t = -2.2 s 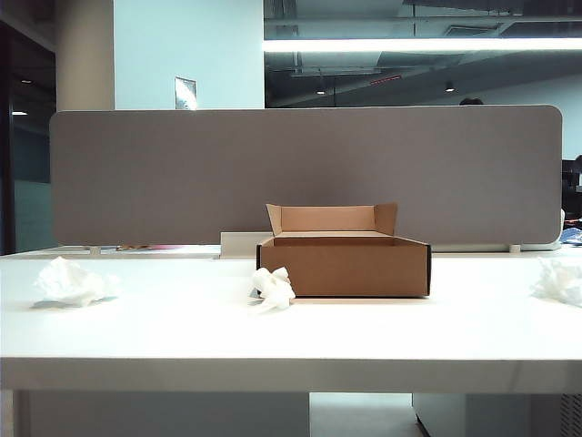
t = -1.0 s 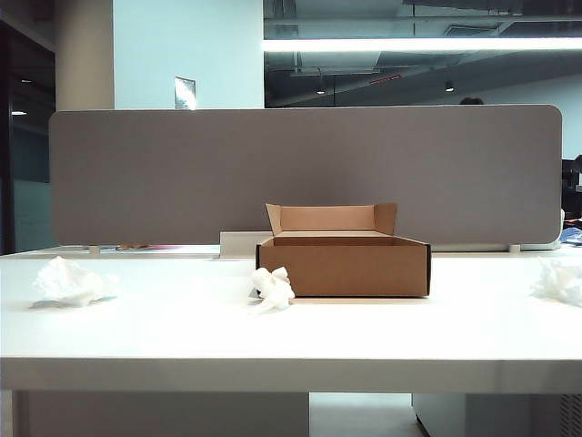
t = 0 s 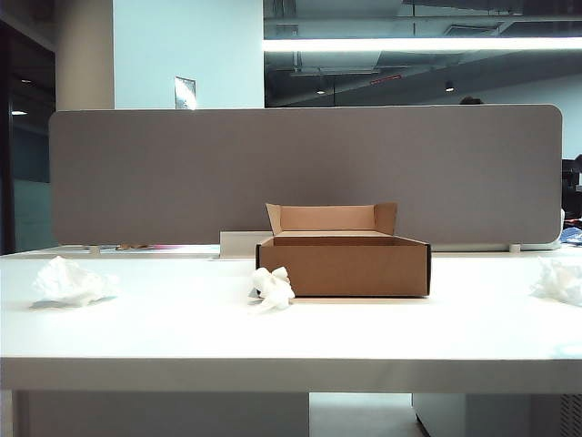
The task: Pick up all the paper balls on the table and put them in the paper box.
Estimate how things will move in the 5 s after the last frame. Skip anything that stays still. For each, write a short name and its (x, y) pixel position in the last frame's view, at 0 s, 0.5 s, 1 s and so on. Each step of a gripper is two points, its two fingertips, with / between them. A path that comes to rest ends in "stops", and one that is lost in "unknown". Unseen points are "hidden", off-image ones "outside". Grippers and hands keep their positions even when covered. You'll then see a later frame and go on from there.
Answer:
large crumpled white paper ball: (76, 281) (76, 281) (76, 281) (76, 281) (76, 281) (82, 281) (109, 244) (171, 188) (268, 167) (302, 214) hidden
round crumpled white paper ball: (560, 281) (560, 281) (560, 281) (560, 281) (560, 281) (559, 282) (528, 259) (457, 214) (375, 176) hidden hidden
robot's left gripper: outside (21, 150)/(22, 150) (52, 217)/(53, 217) (38, 254)/(70, 250) (31, 284)/(92, 276) (71, 298)/(98, 295) (93, 284)/(94, 283) (167, 178)/(168, 178) (269, 179)/(270, 178) (301, 220)/(320, 210) (260, 215)/(306, 189)
robot's right gripper: outside (570, 168)/(572, 169) (549, 197)/outside (533, 248)/outside (536, 274)/outside (554, 275)/outside (563, 271)/(564, 271) (471, 192)/(472, 192) (384, 166)/(385, 166) (380, 180)/(388, 183) (367, 164)/(417, 187)

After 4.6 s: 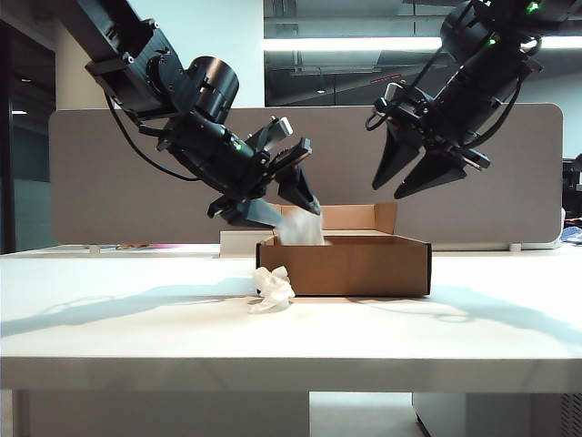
large crumpled white paper ball: (301, 230) hidden hidden (309, 265) (309, 265) (309, 265) hidden hidden hidden hidden hidden
small twisted white paper ball: (273, 290) (273, 290) (273, 290) (273, 290) (272, 291) (291, 209) (298, 231) (295, 263) stops
robot's left gripper: (294, 226)/(322, 212) (247, 217)/(289, 194) (250, 261)/(291, 252) (255, 263)/(285, 258) (263, 293)/(276, 291) (284, 201)/(285, 200) (304, 195)/(336, 187) (290, 160)/(306, 156) (241, 138)/(243, 138) (216, 161)/(219, 161) (151, 175)/(153, 174)
robot's right gripper: (375, 187)/(397, 196) (371, 159)/(421, 181) (378, 166)/(431, 188) (399, 185)/(401, 186) (400, 185)/(401, 187) (399, 184)/(400, 186) (401, 186)/(403, 188) (413, 185)/(414, 186) (527, 60)/(528, 61) outside outside

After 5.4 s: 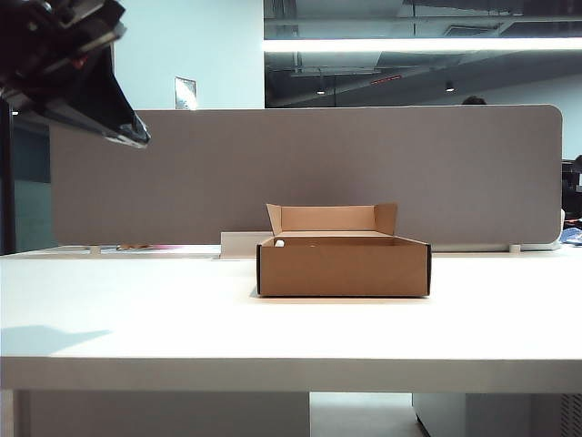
robot's left gripper: (139, 138)/(141, 137) (132, 132)/(134, 131) (130, 134)/(133, 133) (130, 133)/(133, 133) (133, 129)/(135, 128) (120, 148)/(121, 148) (37, 148)/(38, 148) outside outside outside outside

